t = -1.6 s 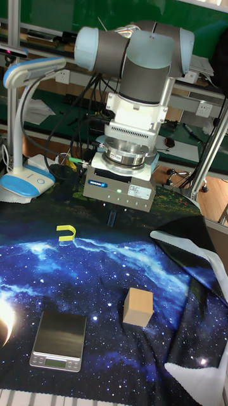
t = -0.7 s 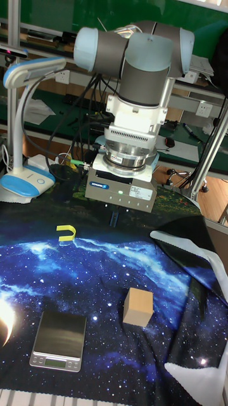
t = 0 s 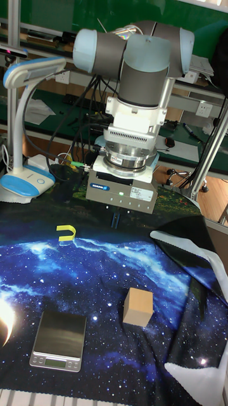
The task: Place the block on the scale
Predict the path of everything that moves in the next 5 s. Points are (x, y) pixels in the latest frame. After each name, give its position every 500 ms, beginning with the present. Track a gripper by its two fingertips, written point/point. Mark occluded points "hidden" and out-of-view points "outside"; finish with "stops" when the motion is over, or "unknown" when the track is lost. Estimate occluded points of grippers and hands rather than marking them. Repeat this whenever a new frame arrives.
robot gripper: (112, 228)/(116, 228) (110, 226)/(114, 227) (110, 225)/(114, 226) (116, 226)/(121, 227) (118, 227)/(123, 227) (117, 226)/(122, 227) (117, 226)/(121, 226) (119, 235)/(124, 236) (125, 250)/(131, 251) (132, 270)/(139, 271) (143, 296)/(150, 297)

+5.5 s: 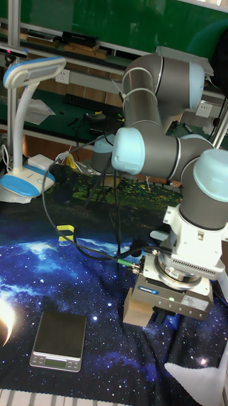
robot gripper: (155, 321)/(161, 323) (149, 317)/(155, 318) (142, 311)/(154, 314) (135, 306)/(156, 309) (128, 302)/(158, 307) (128, 306)/(158, 313) (127, 308)/(158, 315) (124, 308)/(159, 315) (122, 307)/(159, 315) (123, 307)/(158, 315) (126, 308)/(157, 315)

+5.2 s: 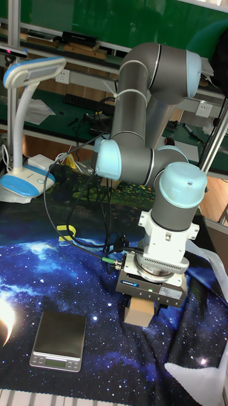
wooden block: (140, 308) (140, 308) (140, 308) (139, 307) (140, 304) (134, 301) (127, 298) (120, 295) (118, 299) (116, 304) (115, 310)
robot gripper: (127, 308)/(157, 315) (127, 308)/(156, 314) (127, 308)/(155, 314) (127, 306)/(154, 314) (127, 303)/(154, 311) (121, 300)/(149, 307) (113, 297)/(142, 304) (106, 295)/(135, 301) (103, 298)/(133, 304) (102, 303)/(132, 309) (100, 308)/(131, 315)

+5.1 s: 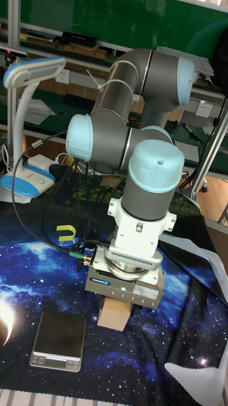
wooden block: (115, 311) (114, 313) (113, 315) (110, 317) (104, 319) (88, 325) (72, 331) (63, 335) (62, 333) stops
robot gripper: (100, 309)/(131, 316) (99, 311)/(130, 318) (98, 312)/(129, 320) (95, 314)/(126, 321) (89, 317)/(121, 323) (73, 323)/(105, 329) (56, 330)/(90, 335) (46, 334)/(80, 338) (45, 331)/(79, 336) (45, 330)/(78, 334) (46, 329)/(79, 333)

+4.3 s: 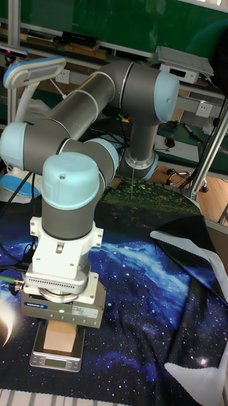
robot gripper: (45, 330)/(78, 334) (46, 330)/(78, 333) (46, 329)/(78, 333) (45, 329)/(78, 333) (45, 328)/(77, 332) (46, 328)/(78, 332) (46, 328)/(79, 331) (47, 327)/(80, 330) stops

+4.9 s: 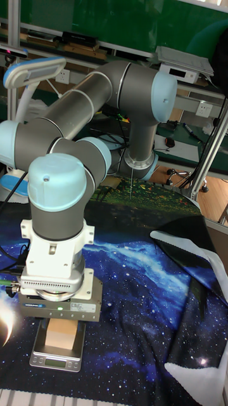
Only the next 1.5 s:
robot gripper: (44, 327)/(81, 329) (41, 327)/(82, 330) (39, 326)/(84, 331) (40, 321)/(86, 326)

